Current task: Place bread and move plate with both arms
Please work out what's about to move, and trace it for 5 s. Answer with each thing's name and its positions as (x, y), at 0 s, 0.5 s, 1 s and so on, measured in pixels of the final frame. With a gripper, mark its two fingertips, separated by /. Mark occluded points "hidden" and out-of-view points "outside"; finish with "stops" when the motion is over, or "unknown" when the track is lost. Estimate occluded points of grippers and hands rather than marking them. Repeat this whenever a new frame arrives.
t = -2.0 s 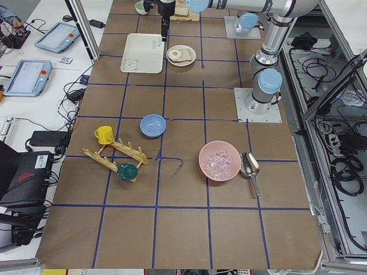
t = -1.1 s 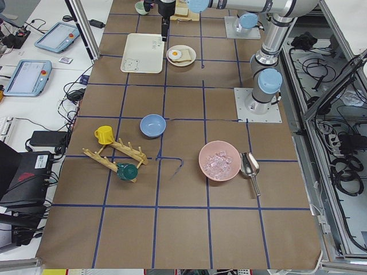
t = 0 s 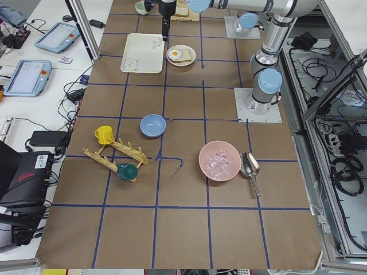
robot's right gripper: outside outside outside outside (170, 8)/(174, 1) (172, 12)/(175, 7) (173, 15)/(176, 10) (174, 15)/(176, 11) (175, 16)/(176, 13) (176, 14)/(176, 14) (176, 12)/(176, 12)

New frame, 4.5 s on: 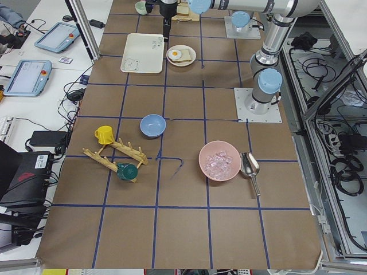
plain bread slice: (181, 10) (180, 8) (179, 7) (178, 8) (177, 11) (177, 19) (179, 31) (181, 43) (179, 50) (177, 53) (177, 53)
robot's right gripper: (176, 14)/(176, 14) (176, 12)/(176, 12) (175, 8)/(175, 7) (172, 3)/(173, 2) (171, 6)/(172, 5) (169, 18)/(169, 18) (172, 34)/(172, 34) (175, 44)/(175, 43) (176, 49)/(176, 48) (173, 52)/(175, 47) (163, 34)/(168, 26)

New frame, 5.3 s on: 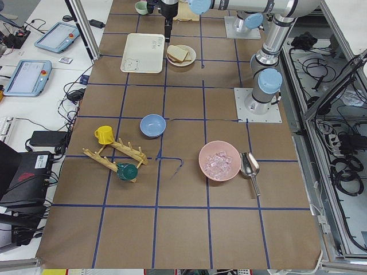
plain bread slice: (177, 53) (177, 53) (177, 53) (177, 53) (177, 53) (177, 53) (177, 53) (177, 53) (177, 52) (174, 50) (169, 47)
round cream plate: (181, 56) (181, 56) (181, 56) (181, 56) (181, 56) (181, 56) (181, 56) (181, 55) (180, 55) (177, 53) (173, 50)
bread slice with fried egg: (180, 55) (180, 55) (180, 55) (180, 55) (180, 55) (180, 55) (180, 55) (180, 55) (179, 55) (176, 53) (172, 50)
robot's left gripper: (168, 43)/(169, 31) (171, 50)/(171, 38) (174, 55)/(172, 43) (177, 65)/(175, 55) (179, 67)/(177, 57) (180, 71)/(178, 61) (182, 73)/(180, 64) (182, 73)/(180, 65) (184, 67)/(183, 63) (182, 64)/(182, 64) (179, 61)/(178, 61)
robot's right gripper: (161, 14)/(166, 7) outside outside outside outside outside outside outside stops

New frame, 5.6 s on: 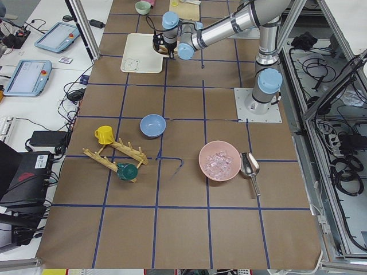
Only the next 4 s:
plain bread slice: (164, 44) (153, 44) (142, 45) (137, 46) (138, 48) stops
round cream plate: (167, 46) (156, 47) (145, 48) (140, 49) (141, 51) stops
bread slice with fried egg: (166, 46) (155, 47) (144, 48) (139, 49) (140, 51) stops
robot's left gripper: (170, 57)/(170, 57) (155, 52)/(155, 52) (142, 56)/(142, 56) (143, 60)/(143, 59) (143, 61)/(142, 53) (145, 48)/(145, 36) (157, 40)/(158, 29) (165, 42)/(165, 31) (166, 43)/(166, 32)

